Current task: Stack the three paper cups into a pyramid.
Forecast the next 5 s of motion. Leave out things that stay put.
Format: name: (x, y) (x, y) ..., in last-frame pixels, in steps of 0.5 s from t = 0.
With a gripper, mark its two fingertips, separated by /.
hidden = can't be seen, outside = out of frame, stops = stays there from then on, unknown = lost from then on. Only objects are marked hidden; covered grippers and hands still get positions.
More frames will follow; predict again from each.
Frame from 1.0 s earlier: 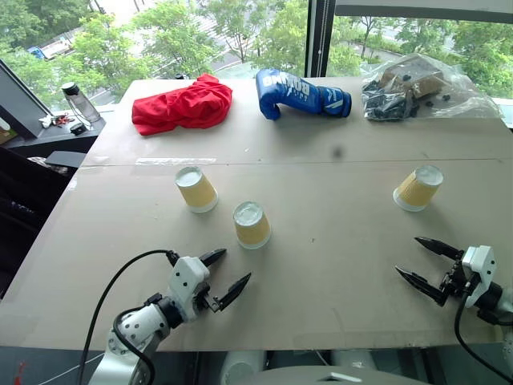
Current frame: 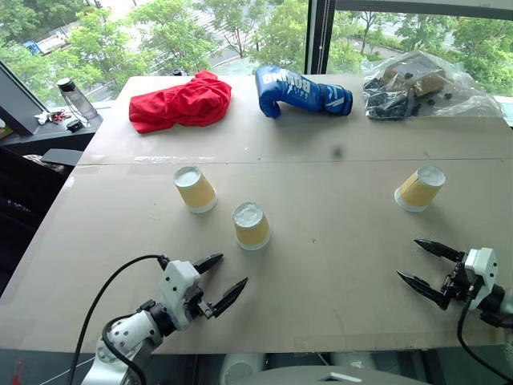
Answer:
yellow paper cup: (252, 225) (252, 225) (255, 224) (291, 192) (316, 181) (325, 177) stops
yellow paper cup: (422, 189) (422, 189) (422, 189) (422, 189) (422, 189) (422, 189) (422, 189) (422, 188) (403, 183) (368, 178) (356, 178)
left gripper: (224, 254)/(248, 278) (232, 217)/(258, 243) (241, 206)/(265, 229) (280, 180)/(300, 192) (303, 166)/(327, 184) (315, 137)/(340, 164) (331, 158)/(348, 194) (330, 158)/(347, 194) (310, 164)/(329, 198) (281, 174)/(302, 204) (273, 170)/(297, 200)
right gripper: (414, 240)/(396, 270) (394, 228)/(382, 270) (390, 227)/(377, 271) (399, 217)/(380, 255) (409, 198)/(381, 228) (454, 168)/(410, 188) (458, 165)/(417, 173) (450, 173)/(415, 177) (426, 168)/(397, 175) (387, 161)/(361, 172) (375, 161)/(350, 174)

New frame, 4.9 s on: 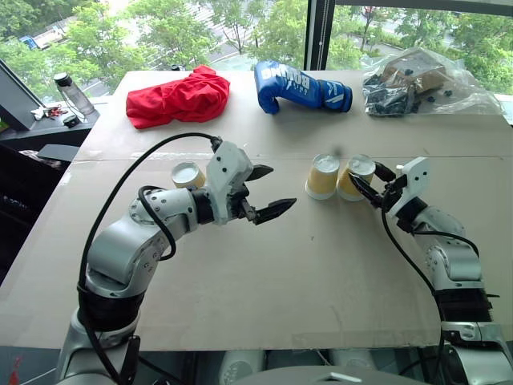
yellow paper cup: (197, 186) (197, 186) (197, 186) (197, 186) (197, 186) (201, 183) (220, 153) (295, 153) (353, 152) (351, 150) (350, 149)
left gripper: (274, 169)/(297, 199) (270, 173)/(294, 202) (190, 161)/(231, 175) (162, 168)/(206, 176) (175, 170)/(212, 174) (183, 164)/(211, 164) (200, 136)/(232, 136) (290, 129)/(315, 140) (360, 123)/(379, 144) (358, 120)/(377, 141) (354, 107)/(380, 134)
right gripper: (373, 161)/(349, 172) (383, 162)/(356, 180) (385, 181)/(371, 221) (384, 189)/(375, 233) (382, 190)/(373, 234) (382, 189)/(371, 233) (387, 184)/(374, 225) (409, 180)/(386, 212) (425, 179)/(396, 205) (423, 180)/(394, 207) (424, 175)/(396, 202)

